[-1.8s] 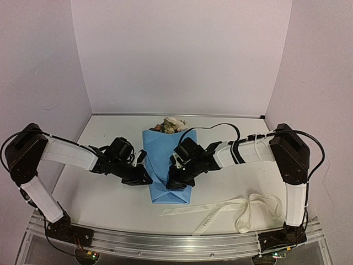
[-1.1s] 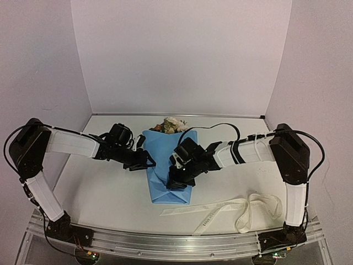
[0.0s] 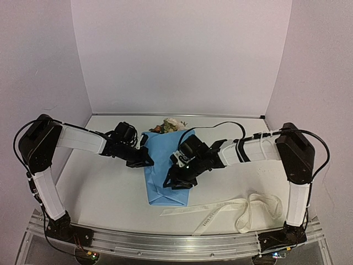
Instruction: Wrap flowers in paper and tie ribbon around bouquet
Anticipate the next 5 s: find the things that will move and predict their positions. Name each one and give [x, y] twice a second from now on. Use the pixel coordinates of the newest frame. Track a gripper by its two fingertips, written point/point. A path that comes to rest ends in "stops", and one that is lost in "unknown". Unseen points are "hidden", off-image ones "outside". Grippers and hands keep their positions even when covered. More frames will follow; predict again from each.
robot's left gripper: [153, 164]/[153, 164] [151, 162]/[151, 162] [148, 163]/[148, 163] [151, 158]/[157, 158] [158, 190]/[160, 190] [157, 194]/[157, 194] [157, 194]/[157, 194] [158, 193]/[158, 193] [157, 192]/[158, 192] [155, 185]/[157, 185] [154, 175]/[157, 175]
robot's right gripper: [164, 186]/[172, 188] [170, 178]/[175, 180] [172, 187]/[175, 189] [172, 186]/[175, 188] [172, 186]/[175, 188] [175, 181]/[178, 183] [182, 163]/[185, 166] [188, 143]/[189, 146] [193, 131]/[195, 135] [206, 128]/[208, 132] [201, 161]/[205, 164]

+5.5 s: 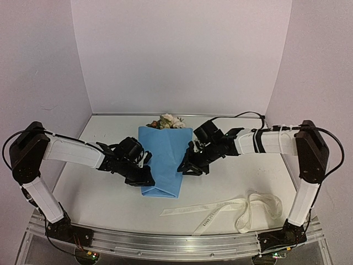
robot's left gripper: [152, 184]/[154, 184] [151, 188]/[153, 188] [147, 191]/[149, 190] [146, 189]/[148, 188] [144, 193]/[145, 193] [149, 178]/[152, 178] [155, 182]/[158, 182] [154, 190]/[156, 189] stops
robot's right gripper: [179, 170]/[183, 173] [160, 171]/[164, 174] [153, 173]/[155, 175] [152, 179]/[153, 181] [152, 179]/[154, 181] [153, 178]/[155, 180] [160, 176]/[162, 178] [161, 190]/[164, 191] [163, 195]/[165, 196] [170, 192]/[172, 194] [174, 192]/[176, 193]

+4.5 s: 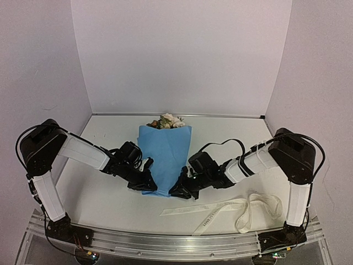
cream ribbon: [235, 210] [235, 210] [235, 210] [235, 210] [236, 210] [236, 211] [235, 211] [232, 208] [223, 202] [217, 201] [213, 200]
robot's left gripper: [155, 189]/[156, 189] [155, 189]/[156, 189] [155, 190]/[157, 189] [155, 189]/[158, 188] [158, 173]/[163, 171] [161, 175]/[167, 174] [162, 180]/[169, 180] [167, 176]/[174, 178] [177, 175]/[183, 178] [171, 182]/[178, 190] [166, 172]/[176, 180]
robot's right gripper: [170, 192]/[172, 194] [174, 192]/[176, 193] [178, 195]/[180, 197] [188, 204]/[190, 205] [207, 201]/[216, 202] [217, 209]/[230, 207] [215, 206]/[225, 206] [211, 194]/[211, 194] [196, 178]/[196, 178] [181, 171]/[181, 171] [170, 170]/[170, 170]

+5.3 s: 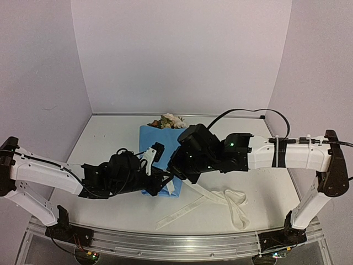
cream ribbon: [213, 200] [208, 200] [203, 199] [199, 199] [198, 199] [192, 196] [183, 187] [173, 178] [169, 178] [165, 191] [163, 192]
robot's left gripper: [169, 174]/[172, 176] [163, 165]/[163, 165] [161, 171]/[161, 171] [152, 181]/[152, 181] [151, 181]/[151, 181] [138, 174]/[138, 174] [97, 145]/[97, 145] [54, 129]/[54, 128] [50, 144]/[50, 144] [52, 160]/[53, 160] [54, 163]/[71, 149]
robot's right gripper: [168, 169]/[169, 169] [204, 168]/[222, 169] [215, 189]/[225, 183] [206, 195]/[213, 188] [207, 194]/[212, 189] [212, 186]/[212, 186] [237, 168]/[237, 168] [277, 156]/[277, 156] [279, 172]/[281, 172] [269, 181]/[279, 183] [255, 182]/[268, 186]

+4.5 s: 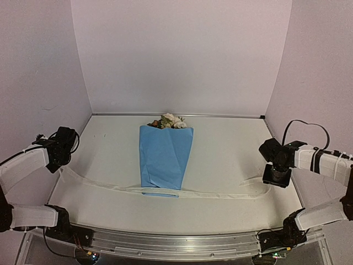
flower bouquet in blue paper: [165, 154] [165, 154] [165, 154] [166, 153] [167, 152] [168, 151] [171, 150] [172, 154] [172, 160] [173, 168] [175, 175]
robot's left gripper: [52, 160]/[53, 160] [54, 163]/[71, 149] [111, 154]/[127, 146] [132, 159]/[147, 153] [140, 165]/[151, 161] [150, 161]/[153, 160] [156, 156]/[156, 156] [156, 160]/[156, 160] [152, 167]/[152, 167] [155, 182]/[155, 182] [155, 187]/[156, 187]
robot's right gripper: [269, 181]/[279, 183] [255, 182]/[268, 186] [210, 167]/[225, 172] [188, 163]/[200, 169] [181, 163]/[190, 168] [177, 160]/[185, 165] [182, 160]/[196, 165] [194, 162]/[208, 166] [208, 174]/[222, 177] [224, 180]/[240, 183] [229, 180]/[246, 183]

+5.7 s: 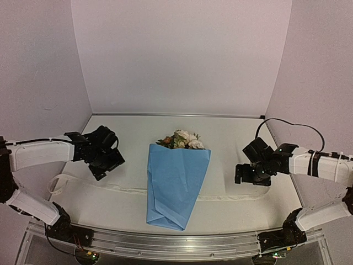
cream ribbon: [162, 194] [162, 194] [162, 194] [162, 194] [162, 194] [164, 193] [173, 188] [195, 186] [205, 189] [208, 186] [207, 184]
robot's left gripper: [105, 175]/[121, 163] [61, 180]/[71, 167] [66, 176]/[71, 170] [70, 170]/[71, 170] [81, 157]/[81, 157] [85, 153]/[85, 153] [88, 137]/[88, 137] [130, 112]/[131, 112] [208, 196]/[208, 196] [226, 188]/[226, 188] [216, 173]/[222, 182]
robot's right gripper: [236, 178]/[257, 180] [242, 181]/[263, 184] [241, 183]/[262, 186] [258, 179]/[279, 186] [262, 185]/[274, 192] [267, 184]/[267, 184] [271, 164]/[272, 164] [272, 160]/[272, 160] [259, 155]/[259, 155] [246, 137]/[246, 137] [230, 127]/[230, 127]

